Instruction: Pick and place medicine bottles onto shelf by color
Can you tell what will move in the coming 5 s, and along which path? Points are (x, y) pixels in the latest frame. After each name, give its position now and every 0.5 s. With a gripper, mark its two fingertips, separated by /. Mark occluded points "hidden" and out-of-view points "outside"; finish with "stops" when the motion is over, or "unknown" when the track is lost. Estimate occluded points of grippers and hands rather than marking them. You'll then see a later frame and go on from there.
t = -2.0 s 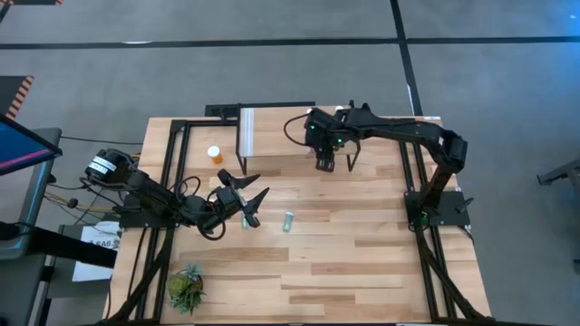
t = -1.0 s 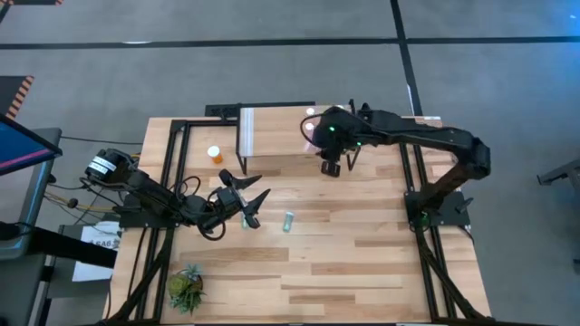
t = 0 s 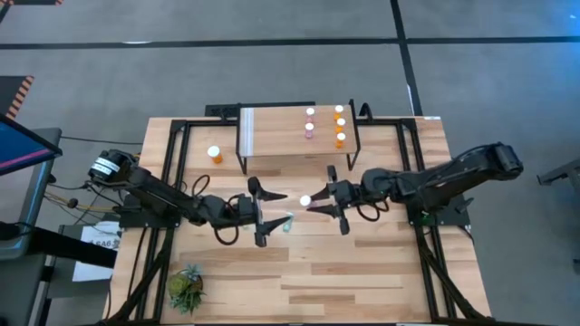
pink medicine bottle: (307, 203) (301, 209) (296, 210) (295, 208) stops
robot's left gripper: (288, 196)/(291, 216) (298, 199)/(301, 220) (298, 199)/(302, 220) (299, 201)/(301, 215) (299, 201)/(301, 213) (299, 201)/(300, 213) (298, 198)/(300, 214) (298, 199)/(301, 215) (298, 201)/(300, 211) stops
robot's right gripper: (307, 210)/(305, 203) (300, 216)/(299, 209) (294, 217)/(293, 210) stops

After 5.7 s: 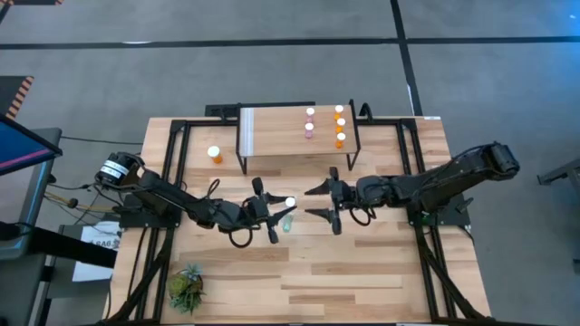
pink medicine bottle: (290, 204) (289, 202) (289, 200) (288, 198) (288, 198) (289, 195) (295, 182) (306, 158) (311, 143) stops
robot's left gripper: (294, 198)/(296, 205) (291, 193)/(293, 199) (290, 192)/(293, 198) (289, 192)/(292, 198) (289, 191)/(292, 197) (289, 191)/(292, 198) (283, 183)/(291, 196) (279, 183)/(287, 198) (282, 185)/(289, 200) (274, 181)/(280, 196) (274, 182)/(280, 196)
robot's right gripper: (304, 211)/(304, 194) (296, 205)/(299, 188) (288, 203)/(291, 186) (284, 201)/(287, 184) (285, 199)/(287, 188) (287, 198)/(288, 189) (291, 193)/(293, 185) (301, 157)/(303, 150) (307, 140)/(310, 134) stops

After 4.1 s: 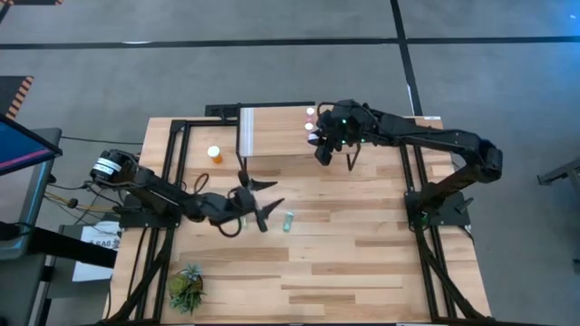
pink medicine bottle: (312, 141) (310, 142) (311, 139) (312, 139) (310, 145) (308, 153) (317, 158) (312, 150) (309, 144) stops
robot's right gripper: (308, 141)/(311, 135) (306, 143)/(309, 137) (307, 139)/(310, 134) (308, 137)/(312, 132) (306, 144)/(309, 138) (303, 158)/(306, 152) (314, 157)/(316, 151) (309, 148)/(312, 142) (303, 145)/(307, 138) (306, 143)/(309, 136) (304, 144)/(310, 134)

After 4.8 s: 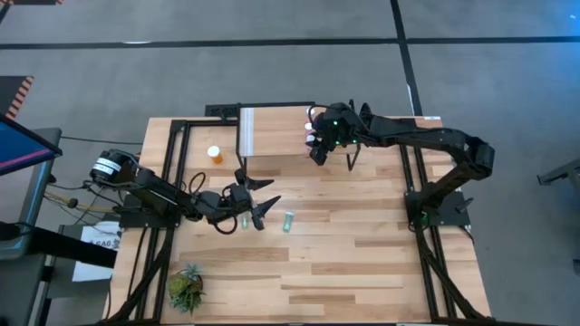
robot's left gripper: (275, 181)/(281, 196) (275, 181)/(281, 196) (275, 183)/(281, 197) (278, 184)/(283, 199) (279, 186)/(283, 201) (279, 203)/(282, 219) (250, 224)/(254, 239) (249, 221)/(254, 236) (240, 231)/(246, 245) (236, 216)/(245, 226) (238, 213)/(249, 221)
robot's right gripper: (305, 144)/(310, 136) (303, 141)/(310, 129) (319, 151)/(325, 138) (331, 205)/(333, 190) (323, 227)/(323, 210) (328, 229)/(327, 213) (329, 231)/(328, 214) (327, 226)/(327, 209) (329, 231)/(328, 214) stops

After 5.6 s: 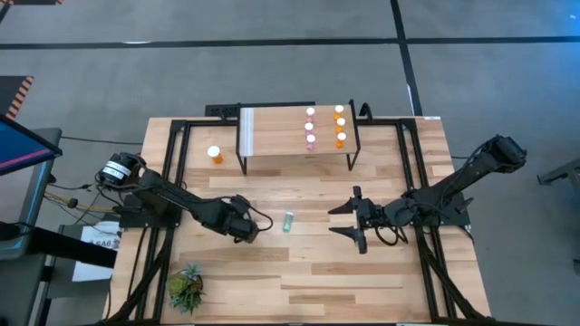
green medicine bottle: (244, 219) (244, 219) (244, 219) hidden hidden (303, 225) (309, 215) stops
robot's left gripper: (237, 215)/(246, 223) (237, 219)/(245, 224) (238, 219)/(244, 224) (243, 222)/(246, 225) (271, 229)/(272, 234) (302, 224)/(302, 230) (308, 215)/(308, 221) stops
robot's right gripper: (329, 230)/(328, 213) (329, 230)/(328, 213) (329, 230)/(328, 213) (329, 229)/(328, 213) (329, 225)/(329, 208) (329, 222)/(328, 204) (328, 215)/(328, 197) (327, 214)/(326, 196) (324, 218)/(323, 200) stops

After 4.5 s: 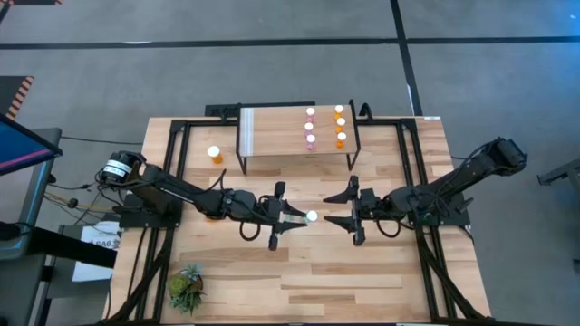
green medicine bottle: (309, 217) (309, 217) (309, 217) (309, 217) (308, 217) (309, 217) (309, 217) (308, 213) (305, 181) (297, 141) (285, 123)
robot's left gripper: (307, 217)/(307, 223) (307, 217)/(307, 223) (307, 218)/(307, 223) (307, 218)/(306, 224) (306, 218)/(305, 225) (306, 218)/(305, 225) (306, 218)/(305, 225) (299, 208)/(299, 220) (272, 188)/(276, 202) (262, 182)/(265, 195) (262, 183)/(266, 196)
robot's right gripper: (324, 218)/(323, 200) (324, 219)/(323, 201) (323, 217)/(322, 199) (319, 223)/(318, 204) (306, 224)/(306, 206) (307, 224)/(307, 207) (307, 222)/(307, 212) (307, 220)/(307, 211) (302, 190)/(303, 181) (300, 139)/(302, 131) (280, 123)/(283, 115)

